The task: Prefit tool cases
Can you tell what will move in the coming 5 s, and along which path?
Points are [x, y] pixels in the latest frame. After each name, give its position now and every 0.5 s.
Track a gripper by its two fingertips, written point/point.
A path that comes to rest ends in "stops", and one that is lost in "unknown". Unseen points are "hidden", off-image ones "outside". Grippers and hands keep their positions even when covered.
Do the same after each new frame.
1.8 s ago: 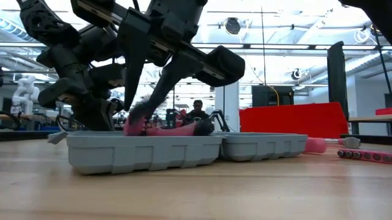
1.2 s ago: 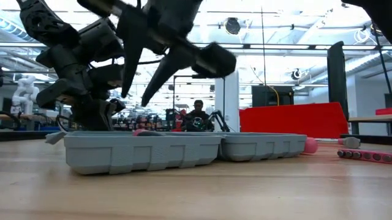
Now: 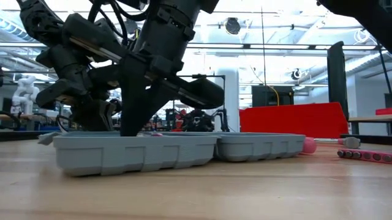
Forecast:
grey plastic tool case: [178, 152] [187, 150] [187, 150] [187, 150] [187, 150] [187, 150] [187, 150] [187, 150] [187, 150] [182, 151] [176, 152]
robot's left gripper: [110, 143]/[110, 143] [112, 143]/[112, 143] [125, 136]/[125, 136] [126, 137]/[126, 137] [152, 114]/[152, 114] [153, 112]/[153, 112] [154, 110]/[154, 110] [162, 103]/[162, 103] stops
robot's right gripper: [131, 153]/[131, 153] [134, 96]/[134, 96] [229, 76]/[229, 76] [261, 59]/[261, 59] [257, 102]/[257, 102] [235, 127]/[238, 129] [263, 122]/[265, 124] [240, 107]/[241, 109] [232, 134]/[235, 135] [215, 136]/[218, 138] [218, 147]/[220, 146]

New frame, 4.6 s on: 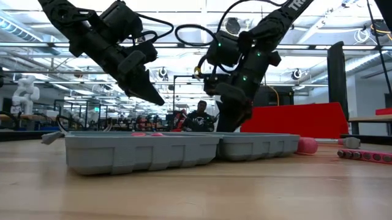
robot's right gripper: [216, 141]/[219, 142] [222, 147]/[225, 145] [221, 134]/[224, 134] [217, 133]/[217, 132] [221, 154]/[221, 150] [219, 150]/[219, 150] [211, 111]/[211, 111] [211, 133]/[212, 133] [216, 157]/[219, 157] [212, 145]/[216, 146] [205, 99]/[205, 100]

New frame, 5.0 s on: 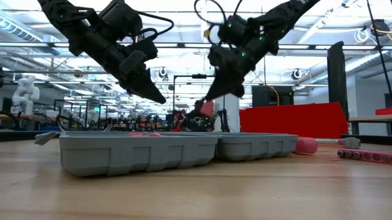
grey plastic tool case: [176, 152] [176, 152] [176, 152] [176, 152] [177, 152] [177, 152] [176, 154] [156, 159] [151, 160] stops
hex key set in pink holder: [207, 109] [192, 70] [155, 83] [125, 133] [125, 133] [126, 133] [123, 134] [102, 134] [99, 135] [101, 135] [103, 135]
robot's left gripper: [164, 101]/[164, 101] [159, 87]/[159, 87] [146, 38]/[146, 38] [127, 55]/[127, 55] [111, 104]/[111, 104] [112, 135]/[112, 135] [110, 128]/[110, 128] [114, 126]/[114, 126] [110, 128]/[110, 128] [42, 119]/[42, 119] [23, 105]/[23, 105]
robot's right gripper: [205, 99]/[205, 100] [197, 62]/[197, 62] [151, 55]/[151, 55] [142, 78]/[142, 78] [141, 75]/[142, 77] [146, 93]/[155, 104] [132, 120]/[142, 131] [117, 136]/[124, 141] [117, 95]/[117, 95] [127, 94]/[129, 96] [118, 111]/[131, 120]

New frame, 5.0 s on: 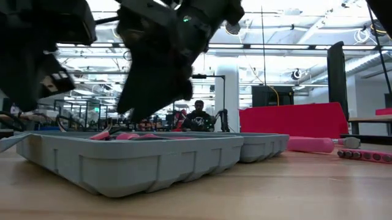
grey plastic tool case: [151, 160] [153, 157] [162, 153] [186, 151] [200, 151] [210, 151] [220, 151] [227, 152] stops
pink and black pliers: [154, 142] [160, 141] [169, 140] [170, 139] [179, 139] [183, 139] [188, 139] stops
hex key set in pink holder: [103, 135] [111, 135] [124, 136] [141, 136] [146, 134] [140, 123] [134, 113] [138, 100] [155, 84] [160, 80] [146, 106]
pink-handled tool: [303, 144] [303, 144] [303, 144] [304, 144] [312, 145] [330, 146] [349, 146] [360, 147] stops
robot's left gripper: [23, 105]/[23, 105] outside [41, 158]/[41, 158] [77, 155]/[77, 155] [95, 150]/[95, 150] [104, 147]/[104, 147] [108, 145]/[108, 145] [106, 146]/[106, 146] [107, 144]/[107, 144] [111, 142]/[111, 142] [111, 142]/[111, 142]
robot's right gripper: [118, 111]/[131, 120] [108, 124]/[123, 133] [110, 130]/[123, 134] [136, 128]/[146, 131] [129, 135]/[140, 139] [121, 125]/[122, 126] [123, 105]/[123, 105] [139, 95]/[139, 95] [152, 53]/[152, 53] [163, 68]/[163, 68] [151, 96]/[151, 96]

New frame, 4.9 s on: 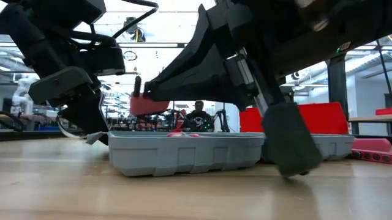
grey plastic tool case: [227, 152] [221, 150] [216, 148] [214, 147] [213, 147] [213, 147] [216, 146] [220, 146] [224, 145] stops
hex key set in pink holder: [148, 104] [135, 114] [142, 116] [145, 120] [145, 126] [154, 131] [157, 132] [156, 132] [159, 133] stops
pink-handled tool: [360, 147] [355, 146] [353, 146] [353, 146] stops
robot's left gripper: [112, 142]/[112, 142] [111, 142]/[111, 142] [111, 142]/[111, 142] [110, 143]/[110, 143] [111, 143]/[111, 143] [110, 143]/[110, 143] [114, 142]/[114, 142] [124, 141]/[124, 141] [126, 135]/[126, 135] [144, 93]/[144, 93] [150, 122]/[150, 122]
robot's right gripper: [153, 92]/[153, 92] [140, 110]/[140, 110] [146, 105]/[146, 105] [144, 119]/[144, 114] [154, 121]/[153, 110] [169, 95]/[167, 85] [172, 125]/[168, 115] [168, 132]/[164, 123] [157, 110]/[154, 104] [166, 87]/[166, 87] [175, 123]/[175, 123]

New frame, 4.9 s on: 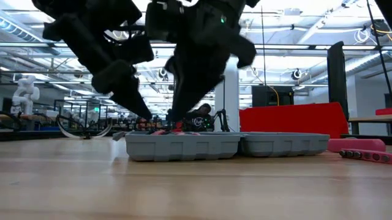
grey plastic tool case: [225, 145] [225, 145] [225, 145] [221, 146] [215, 146] [209, 147] [208, 147] [202, 146] [212, 146] [216, 146] [206, 147]
pink and black pliers: [190, 137] [190, 137] [190, 137] [188, 137] [184, 137] [179, 137] [179, 137] [175, 137] [182, 137] [185, 137] [177, 137]
hex key set in pink holder: [160, 133] [160, 133] [159, 133] [151, 135] [143, 136] [140, 135] [138, 136] [135, 136] [144, 135] [147, 135] [137, 135]
robot's left gripper: [151, 118]/[151, 118] [151, 135]/[151, 135] [151, 136]/[151, 136] [151, 136]/[151, 136] [152, 136]/[152, 136] [155, 133]/[155, 133] [150, 134]/[150, 134] [145, 131]/[145, 131] [141, 129]/[141, 129] [140, 131]/[140, 131] [144, 128]/[144, 128]
robot's right gripper: [175, 119]/[175, 119] [170, 132]/[170, 132] [172, 126]/[172, 126] [156, 135]/[156, 135] [142, 130]/[142, 130] [136, 124]/[136, 124] [135, 129]/[135, 129] [135, 145]/[135, 145] [134, 137]/[134, 137] [151, 130]/[151, 130] [138, 145]/[138, 145]

